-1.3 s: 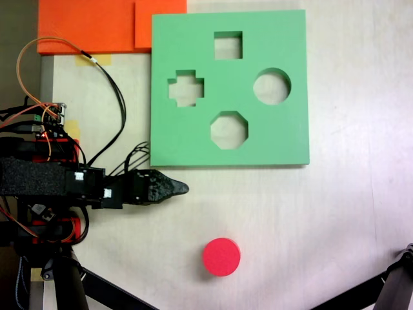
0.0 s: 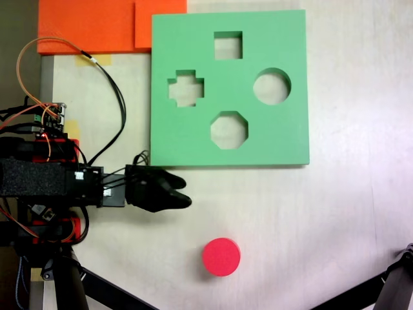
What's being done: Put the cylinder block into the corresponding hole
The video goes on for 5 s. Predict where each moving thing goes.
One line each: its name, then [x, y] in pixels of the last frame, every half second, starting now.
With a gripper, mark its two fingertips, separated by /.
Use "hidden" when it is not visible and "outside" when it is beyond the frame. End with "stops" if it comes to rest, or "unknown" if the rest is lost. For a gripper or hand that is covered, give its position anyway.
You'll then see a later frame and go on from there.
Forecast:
red cylinder block: [221, 257] [221, 257] [221, 257] [221, 257] [221, 257] [228, 259] [226, 257] [227, 236] [247, 163] [266, 102] [273, 79]
gripper: [195, 193]/[174, 186] [184, 239]/[187, 213] [173, 256]/[179, 210] [202, 270]/[208, 221] [228, 283]/[231, 233] [243, 284]/[246, 246] [242, 277]/[244, 246] [240, 264]/[243, 233] [272, 171]/[258, 148] [294, 88]/[269, 78] [303, 75]/[277, 68]

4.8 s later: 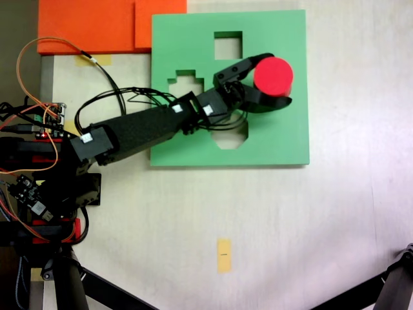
gripper: [300, 78]/[275, 70] [304, 65]/[278, 60] [304, 66]/[277, 62] [303, 65]/[276, 61] [296, 76]/[268, 72] [295, 78]/[267, 74] [297, 79]/[268, 75] [281, 92]/[244, 84] [230, 111]/[212, 108] [208, 176]/[184, 179] [181, 186]/[153, 186]

